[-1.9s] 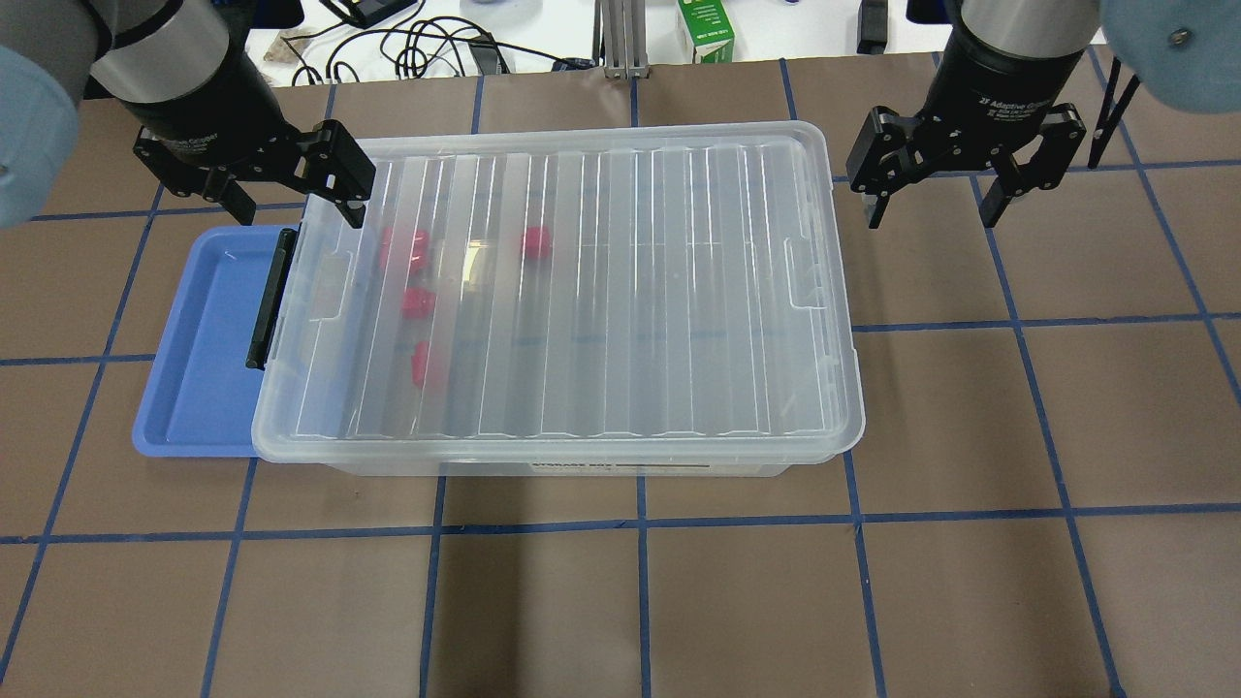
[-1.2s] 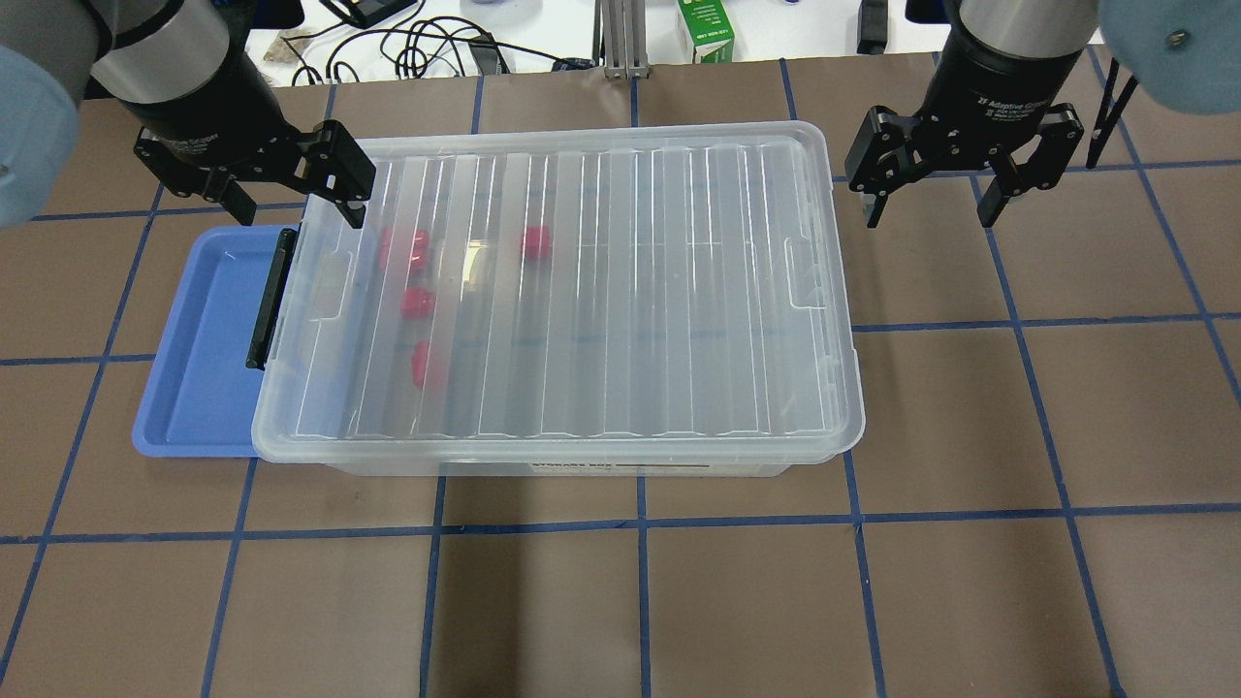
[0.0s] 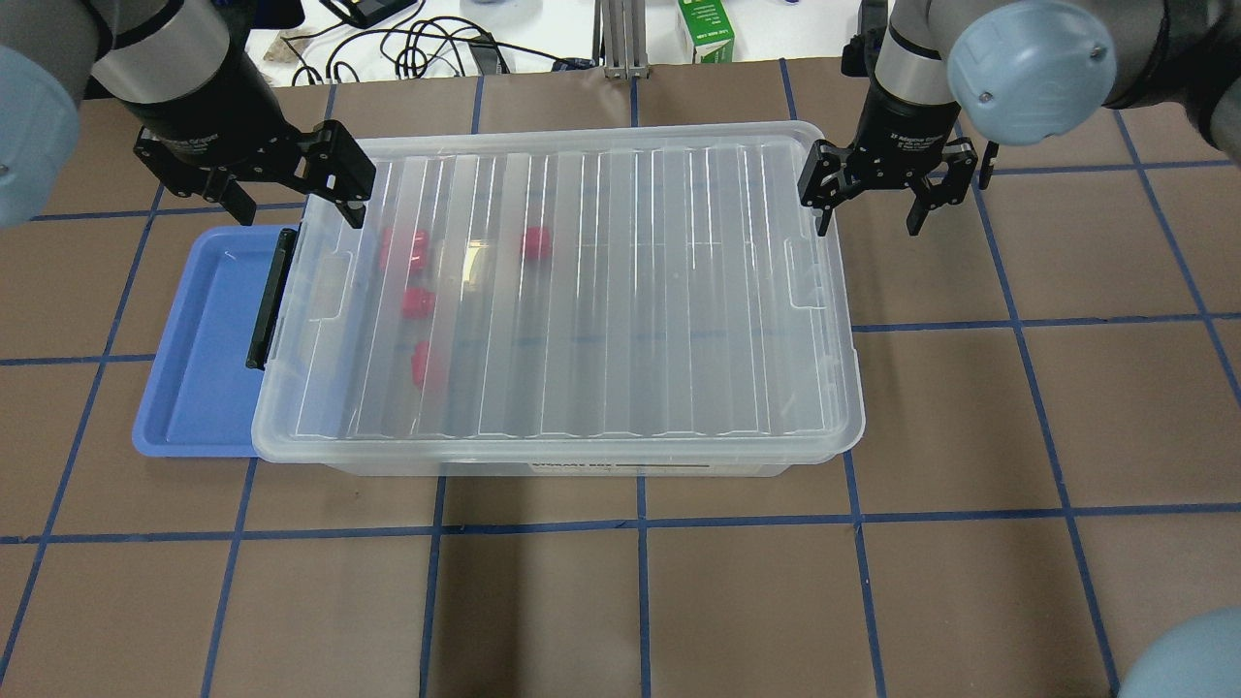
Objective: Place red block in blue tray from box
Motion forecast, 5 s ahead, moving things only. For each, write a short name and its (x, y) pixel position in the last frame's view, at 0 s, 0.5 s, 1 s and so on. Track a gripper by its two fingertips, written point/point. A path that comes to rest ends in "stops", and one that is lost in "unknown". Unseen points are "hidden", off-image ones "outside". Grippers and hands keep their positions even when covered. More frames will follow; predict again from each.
clear plastic box lid: (564, 287) (565, 287) (568, 287) (596, 281) (641, 281) (679, 279) (710, 278) (730, 277) (742, 279) stops
robot's right gripper: (825, 229)/(908, 229) (820, 241)/(902, 240) (825, 244)/(905, 243) (847, 238)/(928, 239) (887, 230)/(969, 233) (925, 227)/(1008, 228) (952, 224)/(1035, 225) (976, 225)/(1058, 223) (989, 228)/(1072, 224) (994, 227)/(1078, 222) (1007, 196)/(1099, 192)

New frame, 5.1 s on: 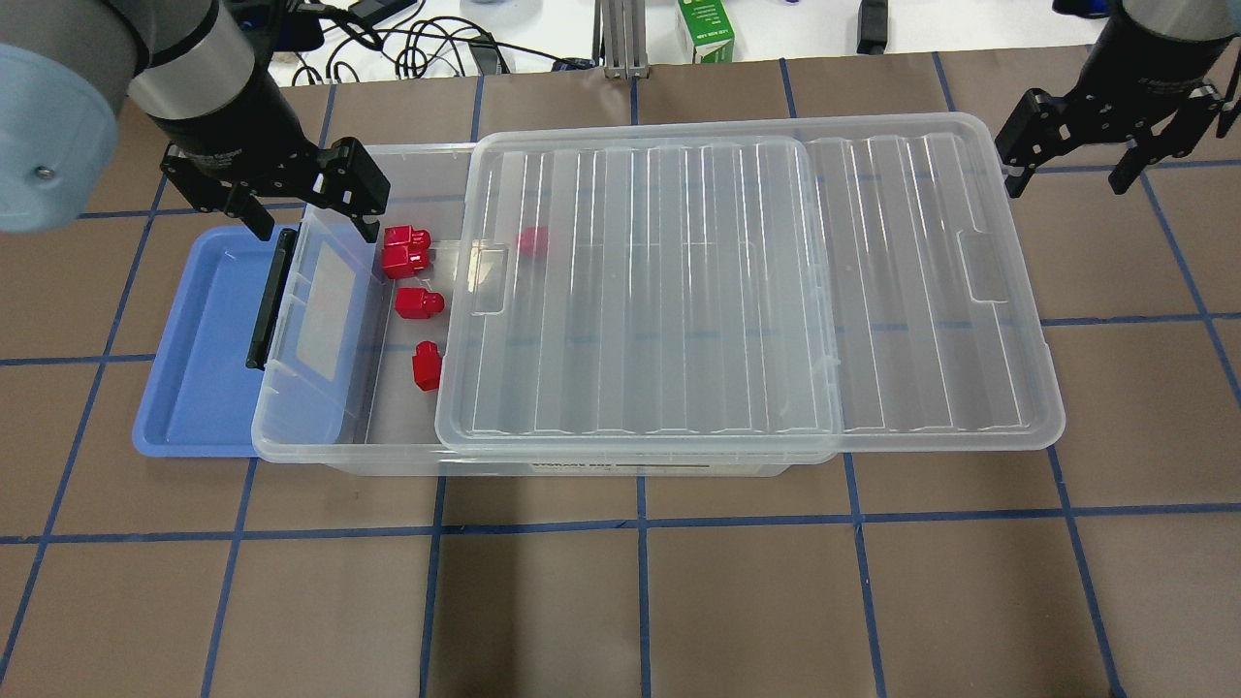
red block: (427, 364) (427, 364) (427, 364) (427, 364) (427, 364) (427, 364) (427, 364) (427, 364) (425, 362) (420, 352) (390, 303)
robot's left gripper: (274, 232)/(371, 232) (326, 269)/(408, 267) (346, 306)/(421, 303) (362, 331)/(434, 329) (372, 352)/(443, 349) (382, 368)/(450, 365) (388, 374)/(455, 369) (392, 383)/(459, 377) (400, 382)/(445, 377) (417, 370)/(441, 367) (389, 321)/(416, 318)
robot's right gripper: (1014, 190)/(1111, 187) (1015, 183)/(1123, 181) (961, 192)/(1066, 189) (961, 187)/(1069, 185) (961, 190)/(1069, 188) (963, 193)/(1071, 191) (963, 194)/(1072, 191) (964, 194)/(1072, 191) (964, 195)/(1072, 192) (963, 203)/(1071, 200) (963, 205)/(1071, 202)

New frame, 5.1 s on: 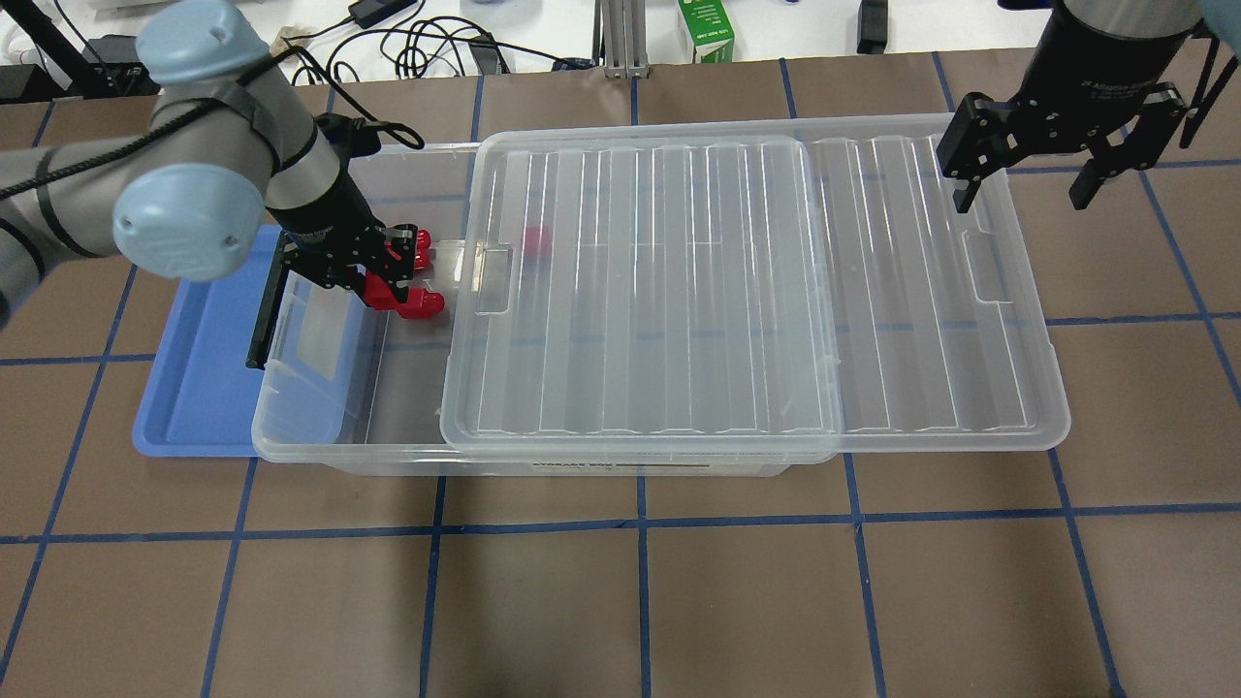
clear plastic box lid: (750, 279) (750, 279) (750, 279) (750, 279) (750, 279) (750, 279) (747, 279) (721, 279) (675, 280) (621, 281) (585, 283)
red block: (382, 289) (300, 233) (178, 246) (185, 282) (228, 323) (242, 333) stops
robot's left gripper: (378, 304)/(406, 301) (301, 241)/(331, 239) (163, 250)/(192, 250) (188, 292)/(212, 293) (228, 333)/(250, 333) (231, 341)/(258, 342) (178, 310)/(240, 312) (147, 232)/(224, 233) (233, 196)/(329, 196) (280, 213)/(381, 212) (259, 206)/(362, 203)
robot's right gripper: (963, 205)/(1071, 202) (963, 206)/(1071, 202) (1007, 200)/(1117, 197) (1078, 219)/(1183, 218) (1064, 254)/(1157, 249) (1050, 271)/(1140, 267) (1036, 284)/(1124, 280) (1011, 280)/(1096, 279) (949, 272)/(1032, 270) (895, 273)/(979, 272) (865, 278)/(947, 277)

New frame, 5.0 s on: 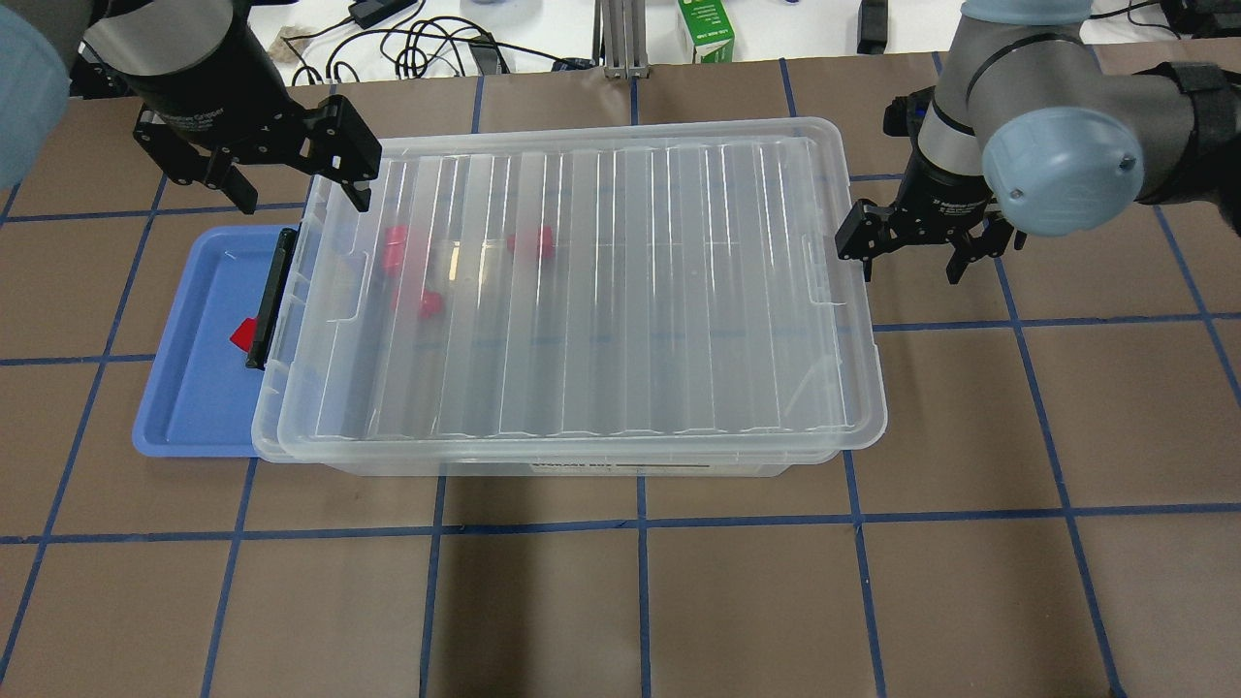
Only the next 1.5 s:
robot's right gripper: (865, 278)/(948, 277) (858, 279)/(940, 279) (866, 248)/(951, 247) (909, 183)/(1012, 181)

